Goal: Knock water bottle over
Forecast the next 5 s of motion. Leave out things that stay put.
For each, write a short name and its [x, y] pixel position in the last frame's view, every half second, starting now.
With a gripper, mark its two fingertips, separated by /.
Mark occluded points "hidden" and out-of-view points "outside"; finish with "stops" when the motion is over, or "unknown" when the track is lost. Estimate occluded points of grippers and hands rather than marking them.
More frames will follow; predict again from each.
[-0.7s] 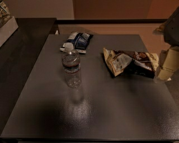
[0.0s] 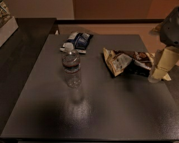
clear plastic water bottle: [72, 66] [72, 66] [72, 66] [72, 66] [72, 66] [72, 66] [72, 66] [73, 64] [74, 58] [78, 53] [79, 54]
robot gripper: [152, 80]/[150, 33] [131, 77]/[132, 35] [113, 75]/[115, 36] [98, 74]/[99, 36] [83, 73]/[84, 36] [77, 72]/[78, 42] [71, 71]/[73, 48] [68, 69]/[70, 52] [70, 63]/[70, 50] [73, 60]/[72, 48] [77, 63]/[72, 51]

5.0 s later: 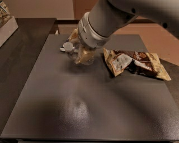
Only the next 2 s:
clear plastic water bottle: [79, 54] [80, 60] [80, 65] [80, 71] [80, 76]
robot gripper: [77, 63]/[72, 51] [79, 69]/[72, 56] [81, 74]/[72, 62] [83, 79]/[72, 67] [85, 83]/[73, 72]

